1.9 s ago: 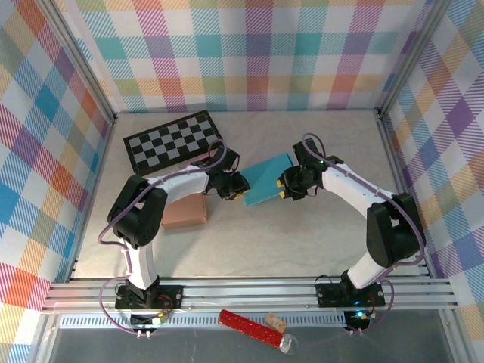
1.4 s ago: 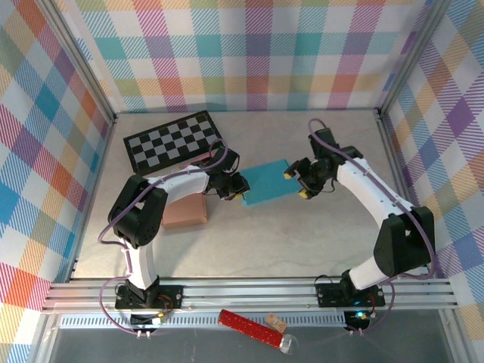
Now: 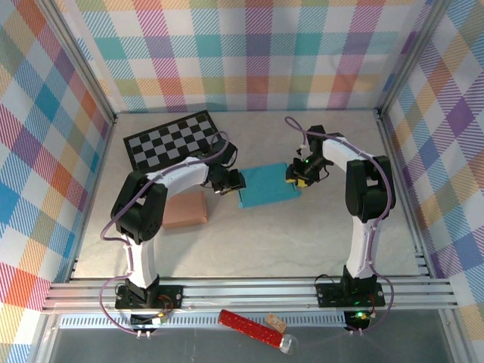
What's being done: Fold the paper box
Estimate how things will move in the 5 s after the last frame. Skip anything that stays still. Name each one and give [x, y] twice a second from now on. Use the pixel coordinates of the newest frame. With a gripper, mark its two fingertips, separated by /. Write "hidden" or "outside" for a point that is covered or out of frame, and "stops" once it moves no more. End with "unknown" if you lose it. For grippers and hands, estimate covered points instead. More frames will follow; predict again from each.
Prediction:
blue paper box: [267, 185] [267, 185] [267, 185] [267, 186] [265, 191] [266, 194] [267, 196] [266, 195] [265, 194] [264, 192] [263, 190]
robot's left gripper: [233, 190]/[241, 187] [233, 187]/[239, 185] [239, 183]/[241, 183] [240, 183]/[241, 182] [239, 186]/[240, 186] [236, 194]/[238, 193] [238, 195]/[239, 194] [237, 195]/[238, 195] [234, 196]/[234, 196] [231, 198]/[232, 197] [233, 189]/[236, 187]
robot's right gripper: [287, 182]/[295, 185] [287, 182]/[295, 185] [287, 183]/[293, 184] [289, 188]/[292, 189] [288, 196]/[291, 197] [285, 199]/[292, 201] [281, 196]/[295, 201] [280, 194]/[293, 200] [278, 191]/[293, 198] [270, 182]/[280, 189] [271, 186]/[276, 191]

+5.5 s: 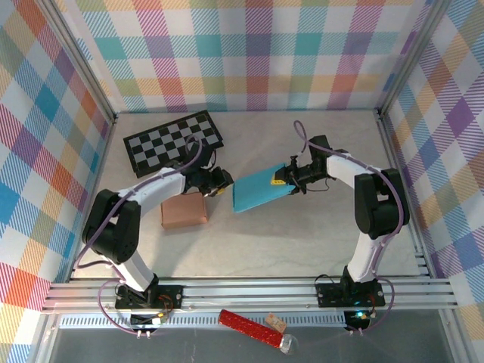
blue paper box: [262, 188] [268, 183] [269, 186] [269, 188] [269, 189] [270, 192] [272, 197] [273, 196] [273, 206] [274, 203] [273, 201]
robot's left gripper: [224, 188]/[231, 184] [253, 186]/[260, 194] [253, 187]/[258, 201] [249, 181]/[256, 198] [254, 184]/[261, 202] [256, 187]/[260, 199] [261, 195]/[264, 204] [260, 193]/[265, 210] [258, 192]/[263, 213] [261, 194]/[265, 212] [262, 193]/[267, 209]
robot's right gripper: [272, 183]/[276, 189] [279, 177]/[282, 184] [280, 181]/[282, 189] [281, 183]/[283, 190] [281, 186]/[283, 193] [280, 186]/[283, 196] [281, 188]/[286, 207] [284, 191]/[287, 201] [284, 203]/[287, 215] [285, 194]/[289, 211] [304, 173]/[307, 194]

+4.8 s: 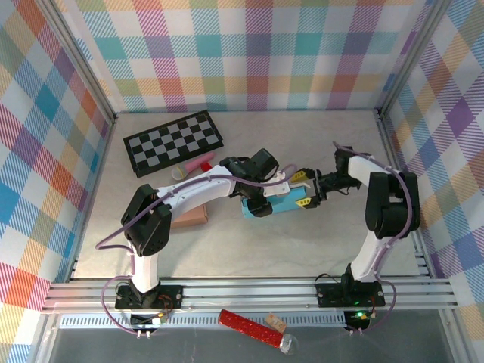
robot's right gripper: [292, 183]/[296, 202] [320, 169]/[324, 188] [301, 189]/[307, 202] [297, 191]/[303, 203] [297, 192]/[301, 200] [302, 177]/[310, 187] [307, 185]/[313, 184] [304, 187]/[312, 185] [304, 186]/[313, 183] [302, 185]/[307, 183] [304, 183]/[306, 182]

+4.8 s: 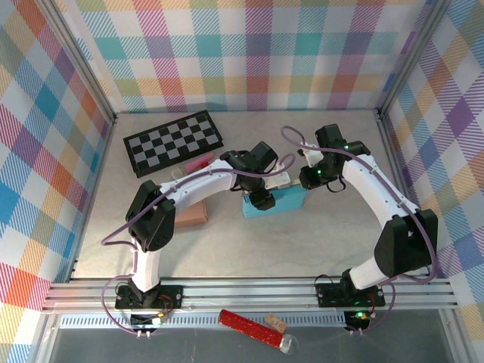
robot's left gripper: [264, 190]/[269, 204] [264, 190]/[269, 204] [264, 191]/[269, 203] [264, 192]/[268, 203] [263, 190]/[271, 203] [262, 190]/[271, 202] [259, 186]/[270, 198] [237, 179]/[248, 185] [233, 190]/[240, 194] [237, 190]/[242, 193] [239, 190]/[242, 192]

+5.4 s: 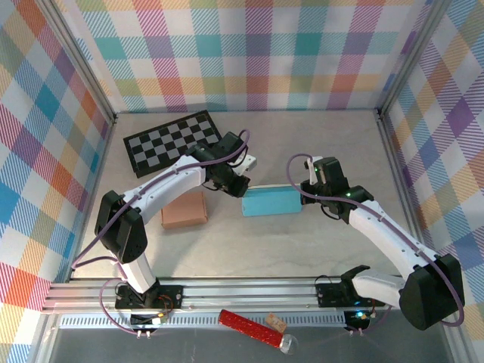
robot's right gripper: [304, 187]/[305, 187] [304, 187]/[305, 187] [303, 187]/[304, 187] [303, 187]/[303, 187] [303, 187]/[303, 187] [303, 187]/[303, 187] [303, 188]/[303, 187] [299, 195]/[313, 197] [297, 182]/[312, 198] [299, 184]/[303, 205] [299, 187]/[301, 201]

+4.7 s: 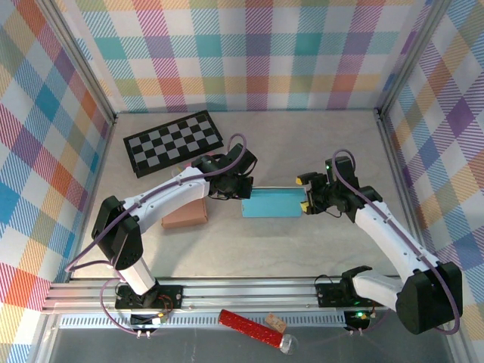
robot's left gripper: [243, 193]/[243, 193] [239, 195]/[245, 196] [235, 191]/[251, 189] [237, 198]/[248, 191] [237, 202]/[247, 195] [239, 203]/[246, 198] [242, 201]/[246, 198] stops
robot's right gripper: [298, 183]/[302, 202] [299, 188]/[301, 200] [299, 189]/[302, 199] [299, 189]/[302, 199] [299, 189]/[302, 200] [299, 190]/[302, 200] [300, 185]/[305, 199] [305, 192]/[310, 203] [305, 195]/[309, 204] [305, 186]/[310, 197] [304, 193]/[308, 202]

